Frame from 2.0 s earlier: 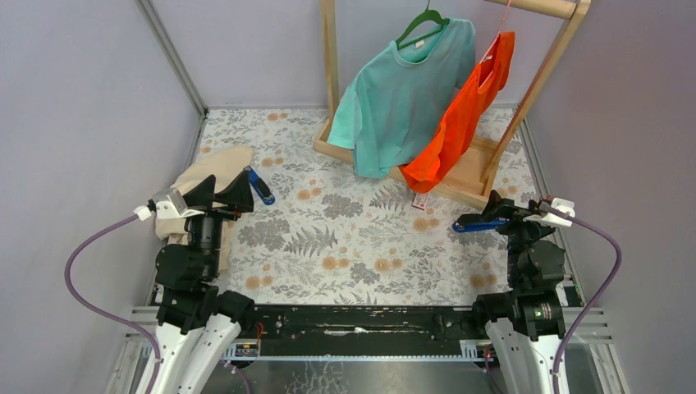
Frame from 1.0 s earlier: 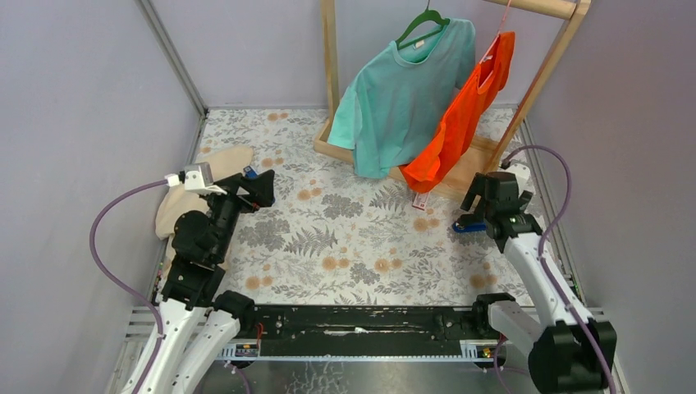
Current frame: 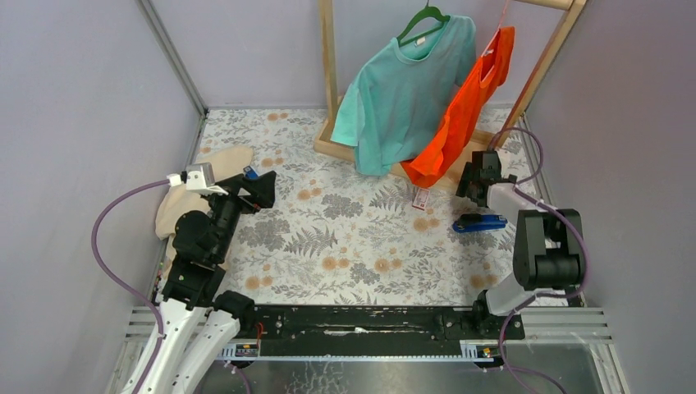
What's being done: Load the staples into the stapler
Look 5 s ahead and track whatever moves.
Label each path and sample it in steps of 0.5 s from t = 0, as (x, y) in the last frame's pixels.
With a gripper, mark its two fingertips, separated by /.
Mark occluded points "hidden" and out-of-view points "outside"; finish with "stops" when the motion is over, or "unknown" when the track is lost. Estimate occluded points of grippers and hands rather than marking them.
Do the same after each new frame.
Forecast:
wooden clothes rack: (449, 99) (437, 88) (434, 84) stops
teal shirt on green hanger: (403, 93) (405, 81) stops
orange shirt on pink hanger: (460, 111) (455, 95) (457, 88) stops
red and white staple box: (421, 198) (421, 198) (421, 198) (421, 198) (421, 198) (421, 198) (421, 198) (416, 199) hidden hidden (358, 237)
robot's left gripper: (246, 174)/(275, 171) (246, 174)/(275, 171) (248, 176)/(276, 173) (253, 187)/(280, 181) (267, 199)/(290, 189) (276, 204)/(299, 194) (279, 207)/(302, 197) (289, 215)/(311, 205) (291, 221)/(313, 210) (292, 222)/(314, 211) (305, 229)/(323, 217)
robot's right gripper: (469, 193)/(497, 202) (477, 171)/(504, 180) (481, 161)/(509, 170) (453, 179)/(480, 188) (419, 203)/(445, 209) (413, 201)/(437, 204) (414, 200)/(432, 201) (401, 204)/(413, 203) (363, 235)/(372, 227) (356, 248)/(366, 235) (369, 245)/(381, 232)

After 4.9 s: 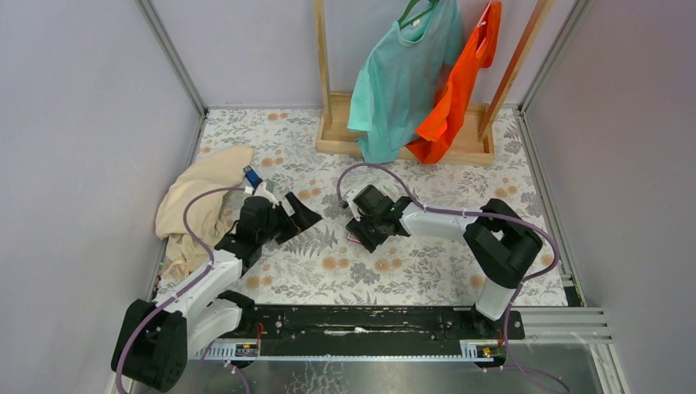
robot's left gripper: (302, 227)/(321, 216) (322, 227)/(334, 218) (332, 230)/(340, 223) (343, 228)/(348, 224) (347, 228)/(350, 226) (350, 229)/(352, 227) (350, 229)/(352, 227) (351, 229)/(354, 227) (352, 230)/(354, 227) (349, 229)/(353, 225) (331, 226)/(340, 219)
robot's right gripper: (366, 246)/(378, 233) (369, 250)/(381, 230) (363, 246)/(371, 229) (361, 243)/(367, 229) (361, 242)/(366, 229) (361, 242)/(366, 229) (361, 242)/(365, 230) (359, 242)/(363, 230) stops

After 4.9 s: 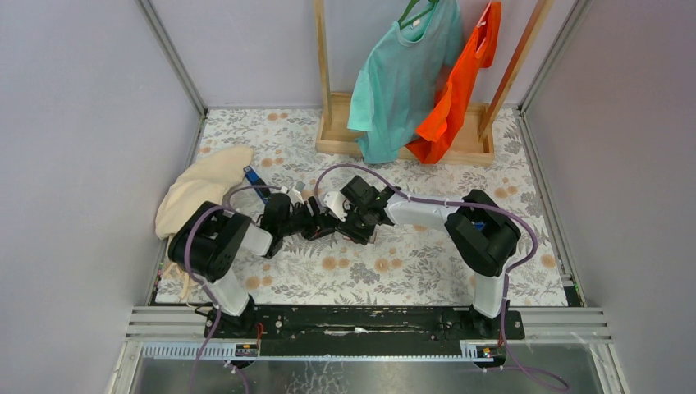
red and white staple box: (358, 237) (352, 232) (350, 233) (348, 233) (347, 233) (345, 231) (344, 231) (343, 230) (342, 229) stops
tray of silver staples: (364, 236) (358, 232) hidden hidden hidden hidden hidden hidden hidden hidden (350, 232)
robot's left gripper: (334, 226)/(341, 219) (309, 226)/(324, 215) (310, 230)/(327, 218) (321, 233)/(340, 221) (326, 233)/(345, 219) (332, 232)/(350, 216) (335, 231)/(351, 215) (335, 230)/(349, 218) (335, 230)/(346, 221) (334, 229)/(344, 221) (329, 226)/(339, 218)

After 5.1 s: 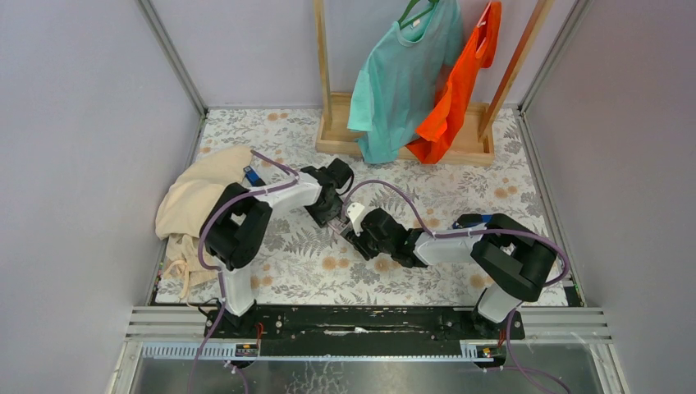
blue and black stapler: (259, 185) (259, 185) (259, 185) (259, 185) (259, 185) (259, 185) (259, 185) (264, 183) (295, 190) (324, 188) (336, 188)
robot's left gripper: (324, 223)/(334, 215) (314, 219)/(330, 208) (300, 205)/(325, 189) (259, 203)/(285, 186) (239, 208)/(264, 189) (249, 197)/(270, 181) (252, 192)/(264, 185) (259, 190)/(266, 185) (292, 199)/(298, 194) (320, 200)/(326, 197) (333, 201)/(339, 199)
robot's right gripper: (356, 247)/(362, 237) (359, 248)/(366, 238) (355, 250)/(367, 233) (361, 236)/(376, 220) (374, 242)/(393, 224) (372, 235)/(393, 216) (373, 236)/(393, 217) (371, 235)/(391, 218) (356, 222)/(377, 209) (345, 216)/(362, 210) (343, 215)/(355, 212)

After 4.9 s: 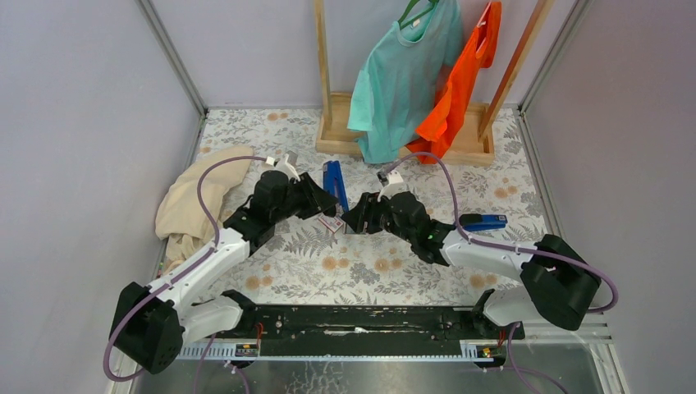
blue and black stapler: (335, 187) (344, 190) (348, 193) (348, 192) (341, 201) (341, 204) (338, 203) (340, 200) (343, 198) (340, 193) (337, 192)
robot's left gripper: (332, 201)/(338, 198) (340, 205)/(346, 203) (339, 206)/(345, 204) (317, 186)/(323, 183) (304, 178)/(310, 173) (306, 183)/(311, 176) (287, 194)/(296, 179) (273, 198)/(288, 175) (285, 196)/(300, 172) (317, 202)/(332, 184) (329, 199)/(338, 187)
robot's right gripper: (343, 215)/(356, 212) (345, 210)/(354, 209) (356, 210)/(356, 210) (368, 213)/(368, 212) (374, 225)/(375, 224) (377, 227)/(377, 227) (373, 224)/(374, 224) (374, 214)/(374, 214) (370, 216)/(371, 216) (358, 218)/(358, 218) (357, 217)/(358, 217)

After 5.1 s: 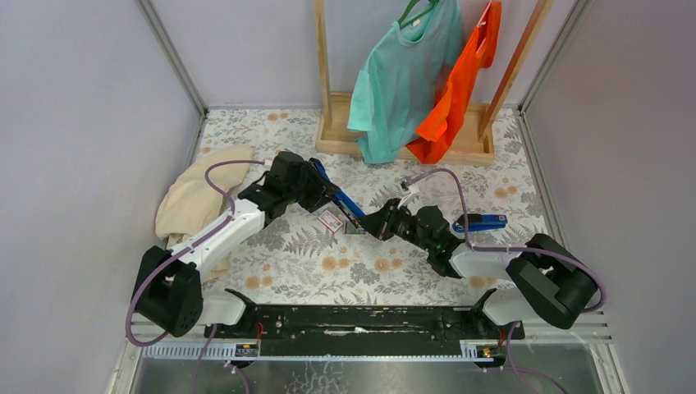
blue and black stapler: (337, 193) (337, 191) (332, 195) (316, 203) (301, 205) stops
robot's left gripper: (330, 198)/(338, 187) (334, 194)/(339, 188) (332, 195)/(336, 190) (301, 198)/(306, 194) (292, 202)/(298, 200) (289, 208)/(299, 205) (272, 198)/(299, 189) (258, 192)/(288, 186) (257, 192)/(288, 189) (263, 193)/(293, 191) (290, 199)/(316, 199)
robot's right gripper: (357, 219)/(357, 218) (356, 217)/(356, 217) (352, 219)/(354, 219) (350, 219)/(357, 217) (369, 222)/(386, 217) (392, 226)/(417, 221) (416, 212)/(447, 213) (450, 203)/(479, 216) (464, 207)/(485, 225) (468, 218)/(475, 225) (455, 220)/(461, 227)

